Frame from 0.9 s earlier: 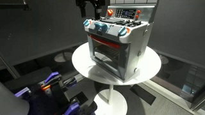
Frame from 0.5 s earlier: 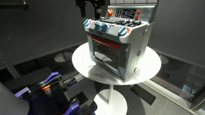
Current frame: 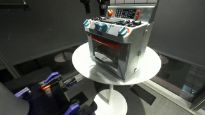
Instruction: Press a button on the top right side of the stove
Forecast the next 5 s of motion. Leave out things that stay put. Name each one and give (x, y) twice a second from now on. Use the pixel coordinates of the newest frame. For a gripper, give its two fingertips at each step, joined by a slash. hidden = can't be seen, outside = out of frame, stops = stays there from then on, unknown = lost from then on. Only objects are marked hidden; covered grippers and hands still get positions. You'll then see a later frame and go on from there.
black robot gripper: (88, 14)/(102, 15) (103, 12)/(117, 13) (117, 11)/(132, 11) (130, 9)/(146, 9) (136, 11)/(151, 11) (137, 11)/(152, 11) (137, 11)/(153, 10) (135, 11)/(151, 10) (128, 10)/(143, 10) outside outside

